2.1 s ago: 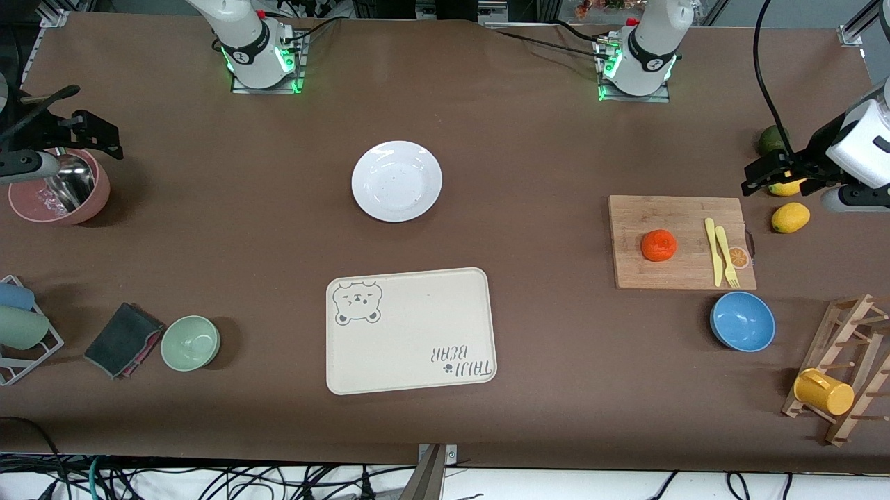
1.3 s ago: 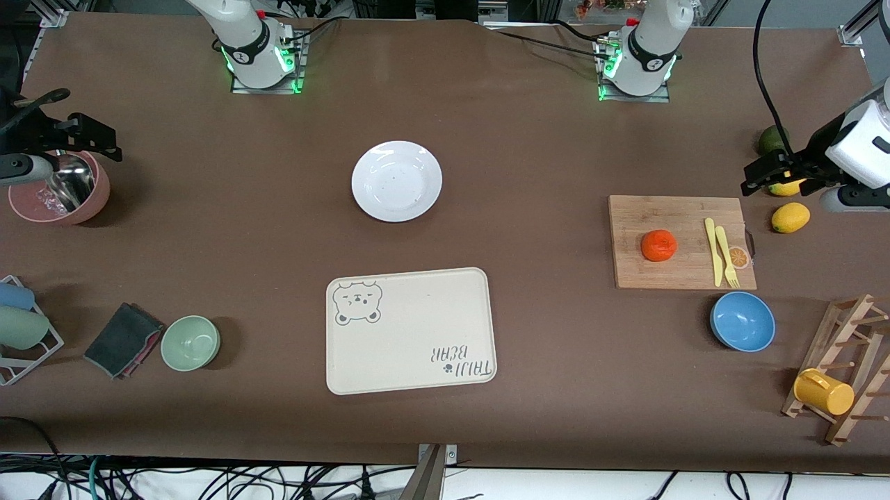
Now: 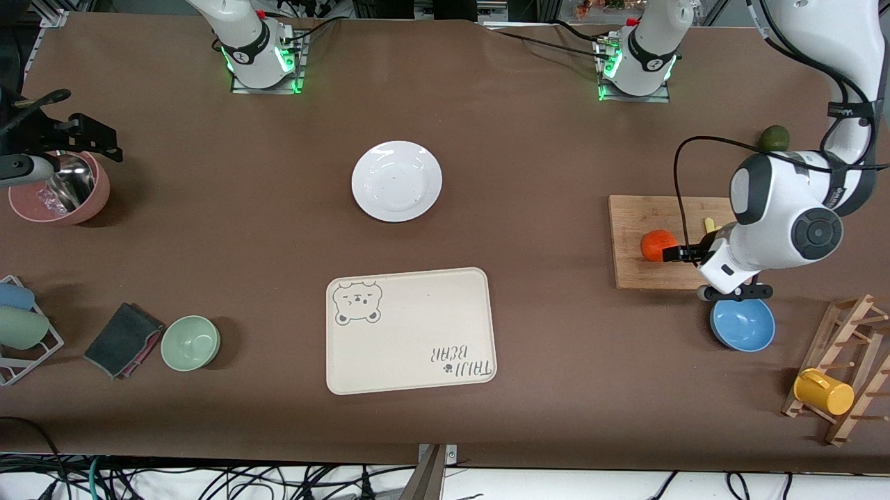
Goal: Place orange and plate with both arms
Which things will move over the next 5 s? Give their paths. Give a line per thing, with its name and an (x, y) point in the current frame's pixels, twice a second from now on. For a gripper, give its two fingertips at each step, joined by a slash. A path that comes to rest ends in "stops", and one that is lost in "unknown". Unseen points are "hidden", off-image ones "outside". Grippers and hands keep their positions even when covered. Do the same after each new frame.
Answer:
orange: (659, 246) (659, 246) (659, 246) (655, 247) (610, 244) (510, 218) (452, 196) hidden hidden hidden hidden
robot's left gripper: (666, 256)/(706, 255) (649, 251)/(686, 249) (642, 250)/(677, 249) (643, 249)/(670, 248) (591, 258)/(617, 252) (495, 230)/(521, 221) (420, 198)/(445, 189) (383, 180)/(407, 170) (385, 186)/(412, 175) (389, 200)/(423, 184) (485, 242)/(519, 221)
robot's right gripper: (60, 165)/(117, 156) (60, 165)/(117, 156) (60, 166)/(117, 156) (60, 166)/(117, 156) (60, 166)/(117, 156) (60, 166)/(117, 156) (60, 166)/(117, 156) (61, 166)/(117, 156) (61, 166)/(118, 156) (90, 173)/(140, 161) (130, 182)/(172, 166)

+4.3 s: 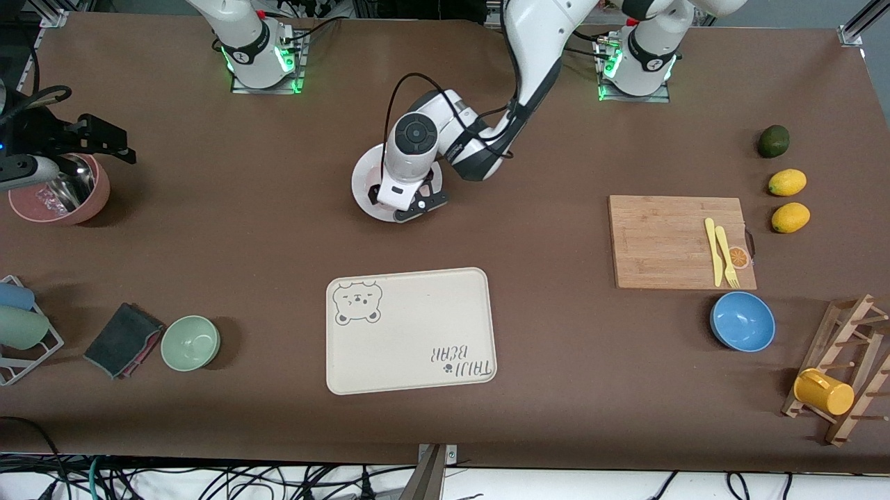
robot's left gripper: (382, 198)/(414, 184) (450, 225)/(485, 204) (549, 265)/(583, 243) (637, 270)/(674, 255) (699, 250)/(742, 245) (711, 258)/(755, 254) (736, 260)/(784, 255) (736, 199)/(786, 196) (744, 185)/(796, 182) (743, 184)/(794, 182) (736, 184)/(785, 184)
robot's right gripper: (78, 170)/(131, 158) (122, 180)/(167, 167) (172, 199)/(204, 176) (189, 215)/(210, 192) (239, 214)/(245, 196) (305, 226)/(314, 212) (335, 216)/(344, 201) (338, 199)/(346, 183) (347, 198)/(356, 182) (361, 198)/(369, 183) (366, 194)/(370, 187)

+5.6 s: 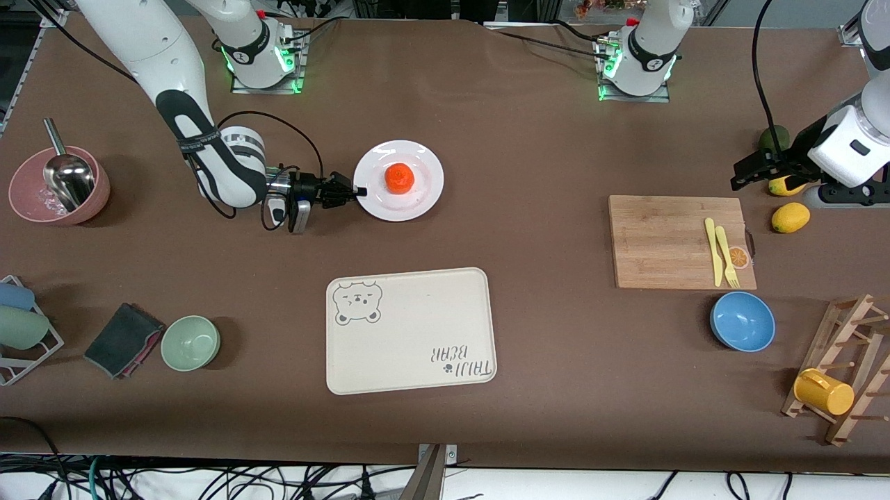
orange: (399, 178) (399, 179) (400, 191) (404, 235) (408, 280) (408, 300) (406, 314) stops
white plate: (399, 181) (399, 181) (400, 192) (404, 237) (408, 281) (408, 301) (406, 315) stops
robot's right gripper: (365, 195)/(367, 191) (366, 194)/(366, 193) (365, 198)/(366, 197) (360, 234)/(360, 233) (371, 290)/(371, 289) (367, 309)/(367, 309) (368, 321)/(368, 321) (364, 324)/(368, 323) (345, 331)/(357, 324) (319, 317)/(339, 303) (228, 278)/(260, 262)

